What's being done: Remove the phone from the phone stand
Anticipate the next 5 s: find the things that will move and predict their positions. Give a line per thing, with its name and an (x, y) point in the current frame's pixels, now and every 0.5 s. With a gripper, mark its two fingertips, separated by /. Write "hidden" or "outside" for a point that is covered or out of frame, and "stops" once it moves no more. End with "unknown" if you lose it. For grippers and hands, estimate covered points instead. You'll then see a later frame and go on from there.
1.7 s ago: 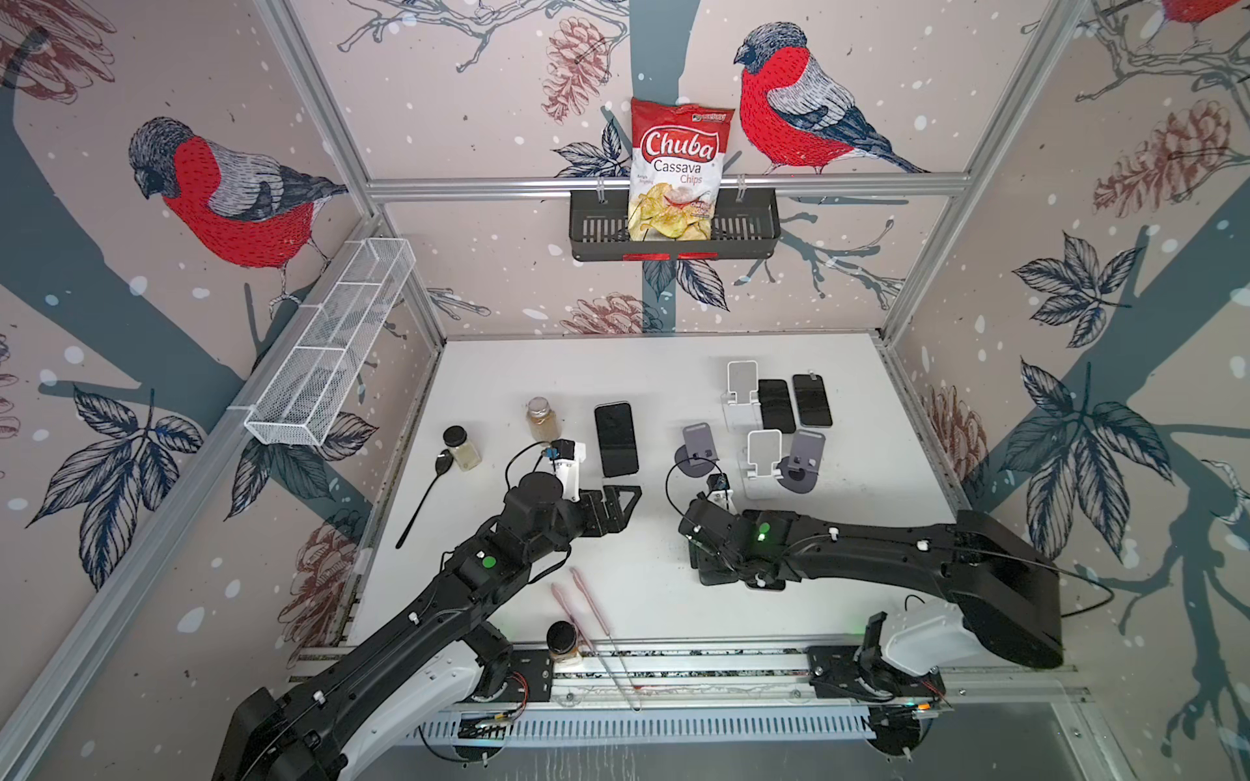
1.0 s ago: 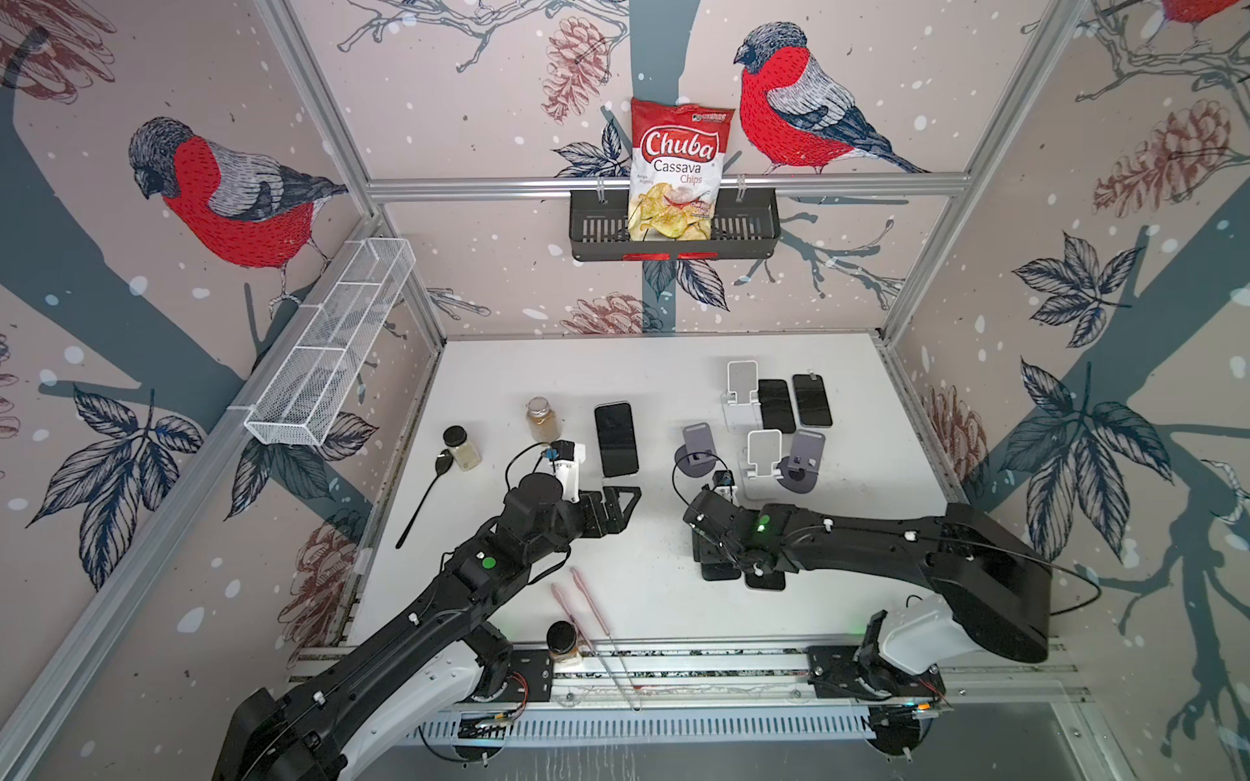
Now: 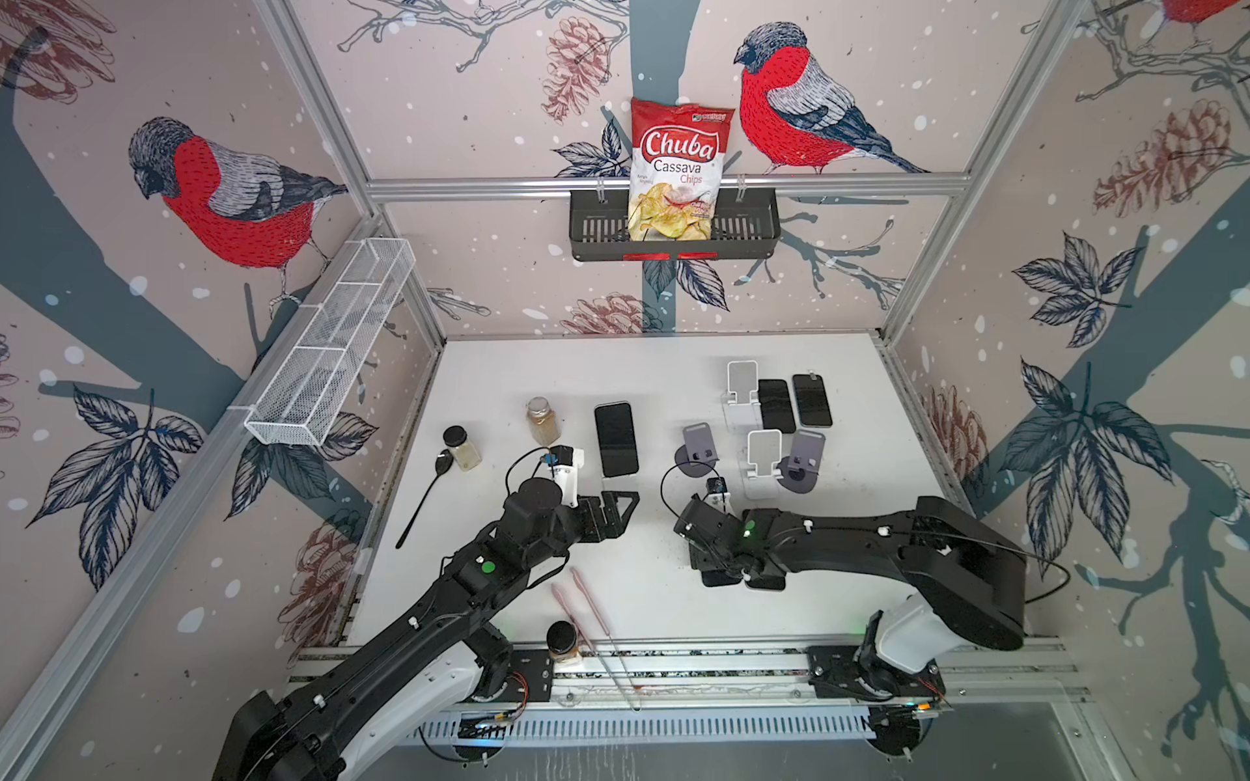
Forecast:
robot's left gripper: (601, 500)/(637, 497) (601, 500)/(637, 497) (601, 502)/(637, 498) (601, 504)/(637, 500) (601, 503)/(637, 499) (602, 502)/(638, 499) (602, 499)/(639, 496) (596, 494)/(634, 490) (587, 485)/(628, 479) (586, 476)/(629, 468) (585, 475)/(628, 466)
robot's right gripper: (696, 547)/(731, 543) (690, 545)/(725, 541) (686, 546)/(722, 542) (695, 554)/(732, 550) (694, 555)/(735, 551) (691, 559)/(739, 551) (680, 538)/(729, 528) (685, 504)/(735, 496) (696, 472)/(744, 467) (692, 448)/(739, 443) (676, 440)/(720, 433)

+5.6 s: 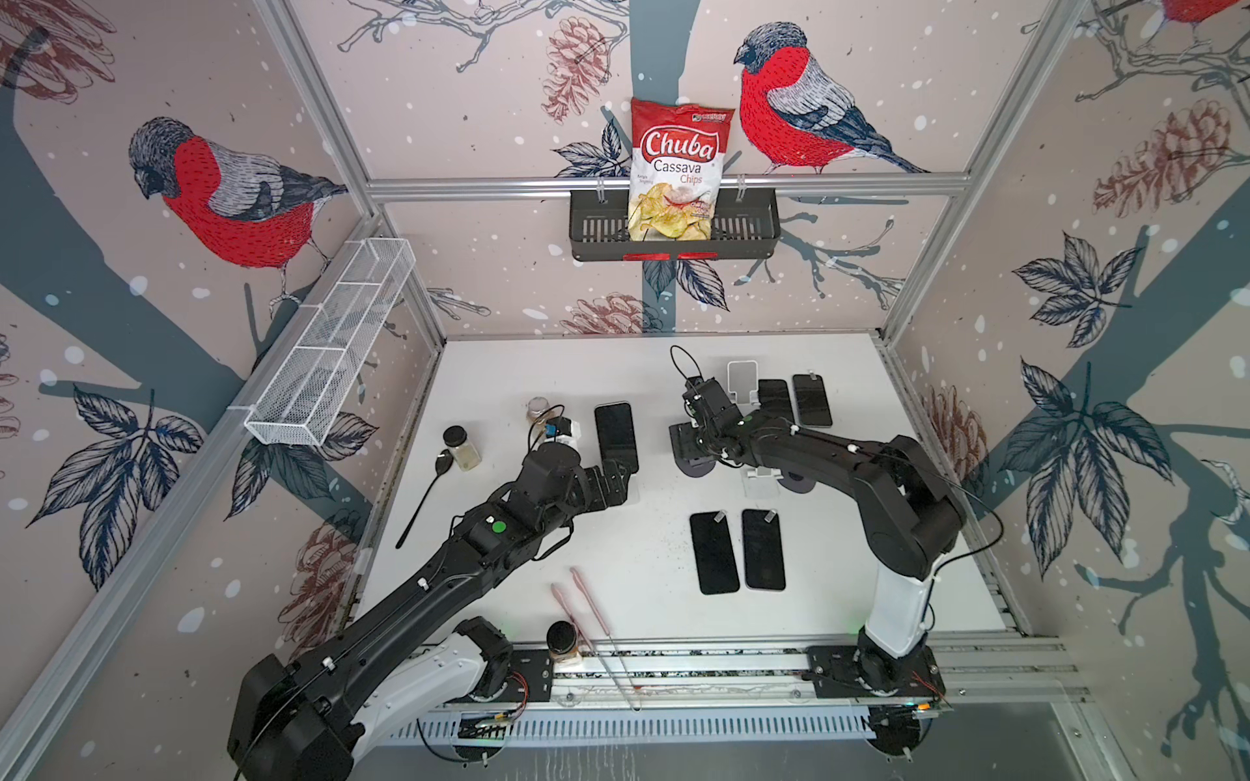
purple phone stand with round base: (695, 451) (690, 443) (689, 418) (693, 409) stops
robot's left gripper: (585, 476)/(629, 468) (587, 476)/(631, 468) (588, 477)/(632, 469) (588, 476)/(631, 468) (586, 476)/(629, 467) (579, 476)/(623, 466) (570, 480)/(615, 470) (559, 488)/(605, 479) (553, 494)/(598, 485) stops
robot's right gripper: (672, 441)/(707, 434) (677, 432)/(703, 427) (674, 402)/(699, 397) (679, 395)/(703, 392) (675, 391)/(707, 387) (672, 374)/(708, 369) (660, 394)/(699, 385) (639, 423)/(684, 410) (607, 434)/(653, 418) (594, 429)/(640, 415) (589, 428)/(634, 415)

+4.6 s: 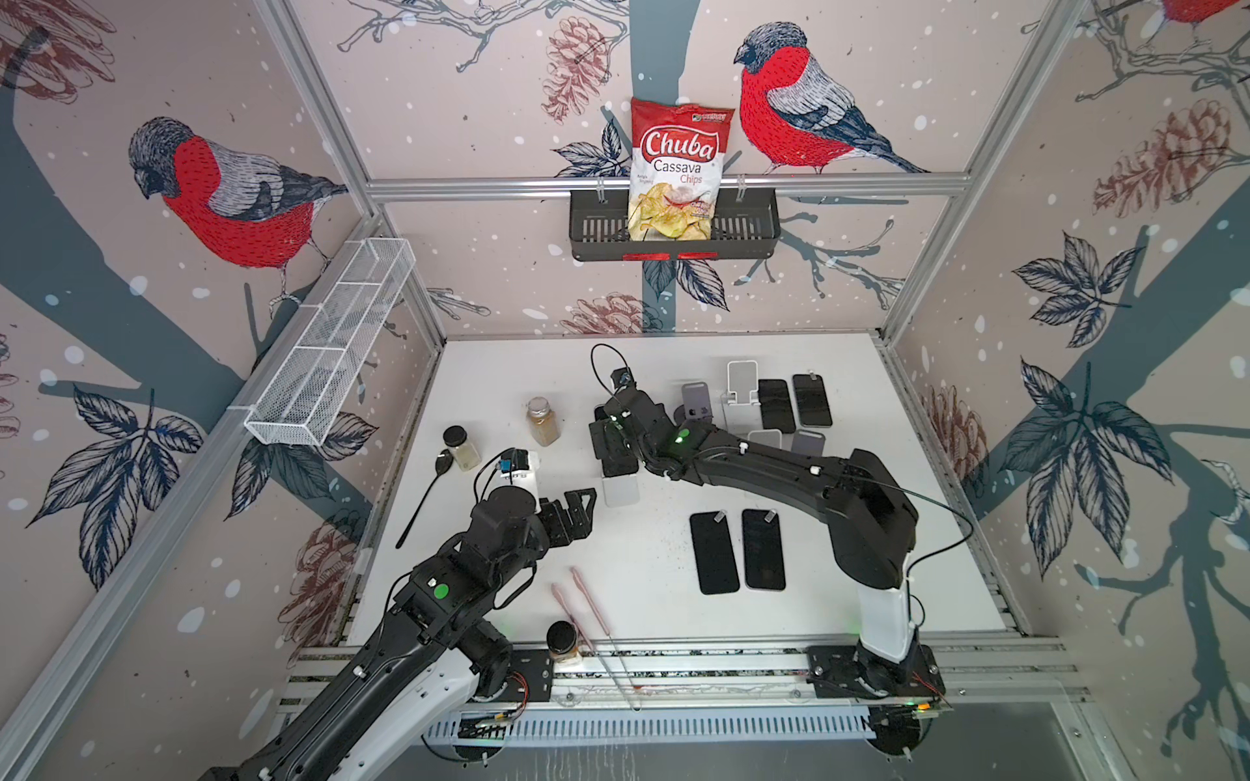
plain black phone: (617, 439) (617, 439) (618, 439) (621, 438) (628, 438) (640, 442) (666, 467) (675, 492) (677, 517) (674, 538) (671, 552)
robot's left gripper: (549, 501)/(594, 492) (548, 502)/(593, 494) (546, 503)/(591, 494) (545, 503)/(590, 494) (546, 503)/(590, 495) (548, 503)/(593, 495) (559, 496)/(603, 488) (571, 483)/(614, 475) (584, 478)/(625, 471) stops
robot's right gripper: (593, 429)/(638, 415) (590, 429)/(634, 416) (596, 428)/(629, 419) (597, 428)/(631, 419) (597, 422)/(631, 412) (610, 424)/(645, 414) (642, 457)/(676, 445) (651, 480)/(685, 469) (650, 507)/(683, 495) (646, 530)/(679, 517) (642, 540)/(675, 529)

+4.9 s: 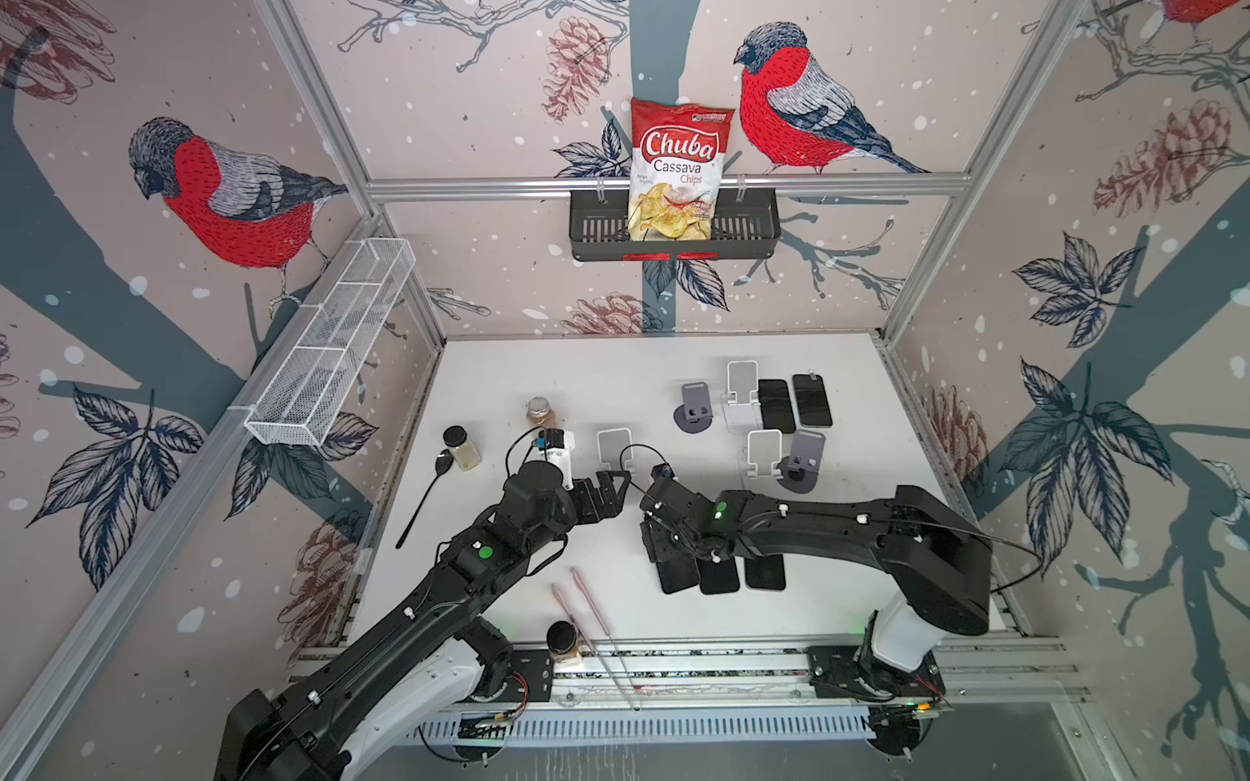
robot's right gripper: (644, 540)/(678, 528) (641, 543)/(674, 533) (636, 539)/(669, 531) (639, 541)/(674, 532) (641, 541)/(676, 532) (639, 540)/(676, 531) (640, 539)/(677, 530) (638, 541)/(679, 529) (646, 514)/(690, 503) (676, 484)/(722, 479) (704, 467)/(752, 465)

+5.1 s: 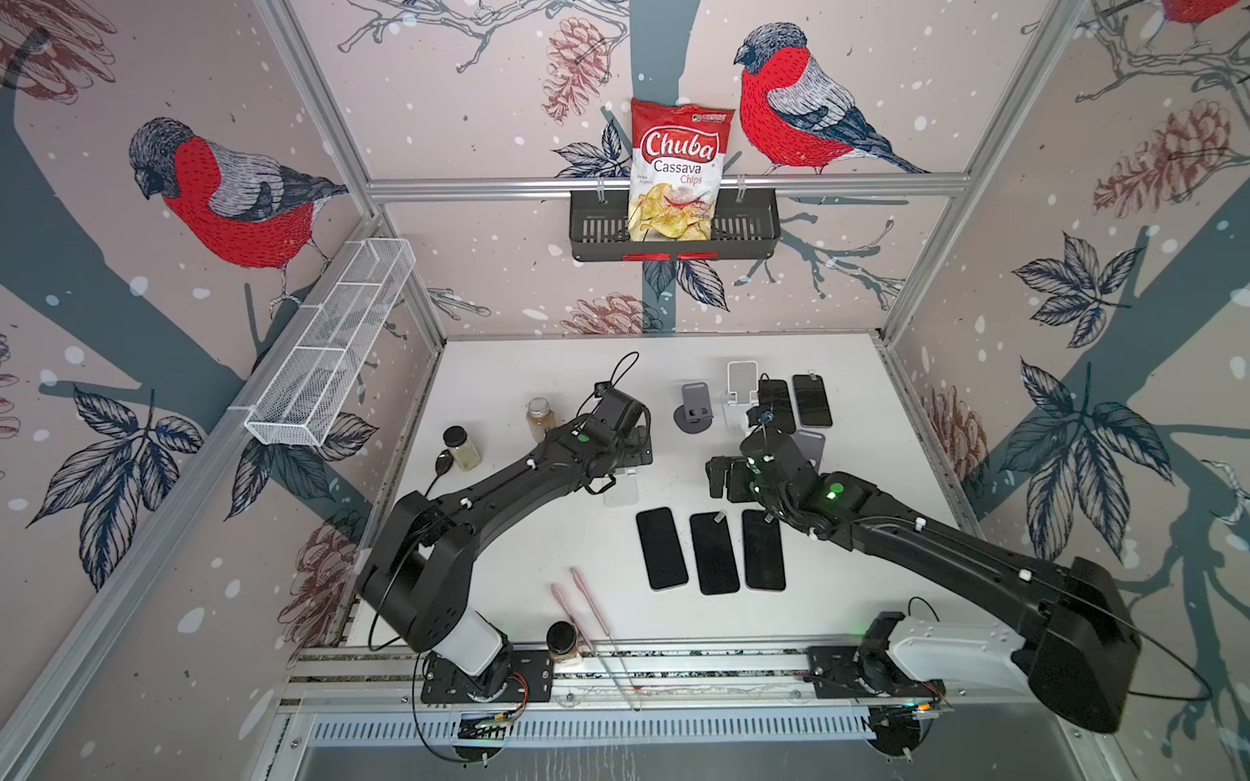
white phone stand: (617, 467) (611, 465) (611, 465) (611, 465) (611, 465) (613, 465) (629, 432) (633, 420) stops
robot's left gripper: (599, 448)/(644, 443) (598, 449)/(642, 446) (593, 441)/(638, 443) (599, 432)/(641, 445) (604, 429)/(641, 443) (606, 430)/(636, 439) (614, 400)/(644, 403) (613, 394)/(643, 391) (608, 399)/(644, 393) (606, 395)/(649, 390) (602, 386)/(646, 382)
robot's right gripper: (707, 466)/(755, 464) (710, 463)/(757, 461) (708, 465)/(754, 463) (702, 465)/(748, 462) (697, 461)/(743, 458) (694, 462)/(740, 458) (695, 461)/(741, 456) (699, 459)/(745, 453) (701, 459)/(747, 453) (705, 454)/(752, 449) (719, 438)/(767, 435)

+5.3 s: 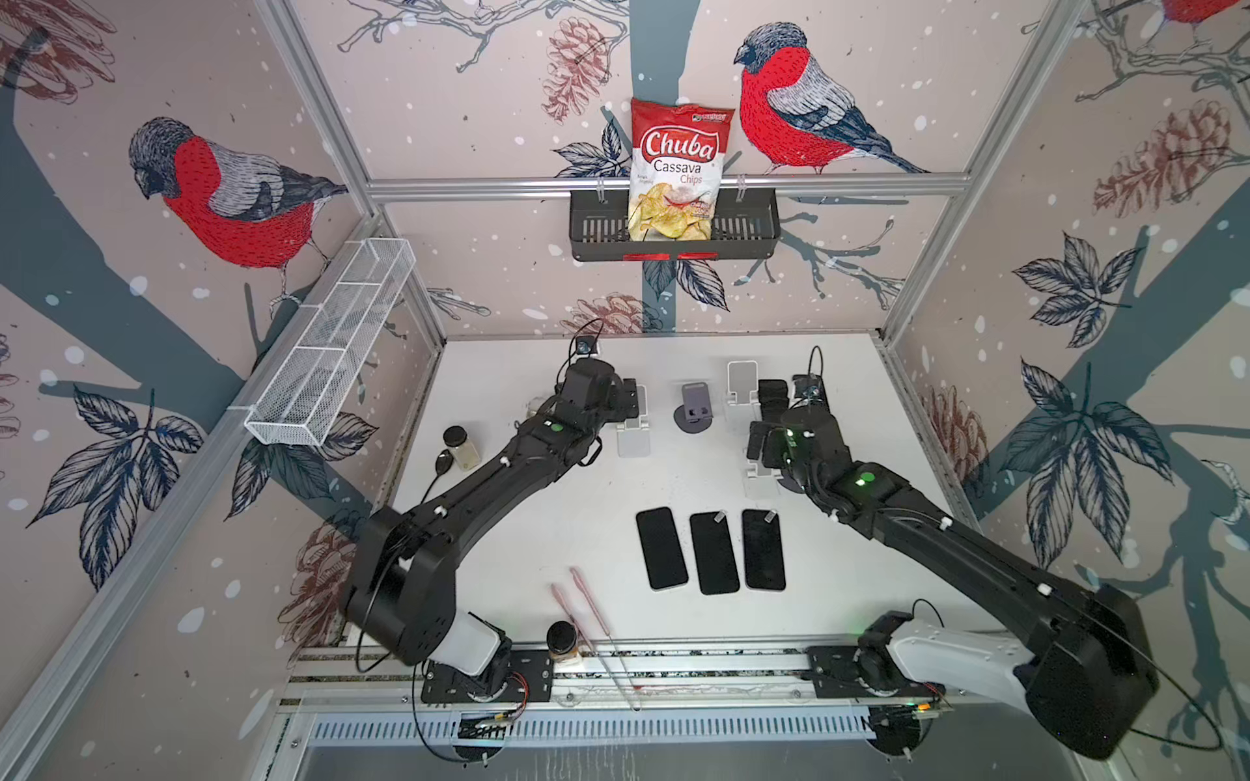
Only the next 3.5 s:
robot's left gripper: (583, 387)/(630, 384) (506, 408)/(559, 399) (458, 461)/(510, 444) (457, 474)/(508, 458) (465, 461)/(515, 448) (465, 445)/(515, 431) (466, 446)/(515, 432) unknown
robot's right gripper: (752, 425)/(803, 429) (829, 418)/(879, 440) (850, 443)/(900, 466) (844, 435)/(895, 452) stops

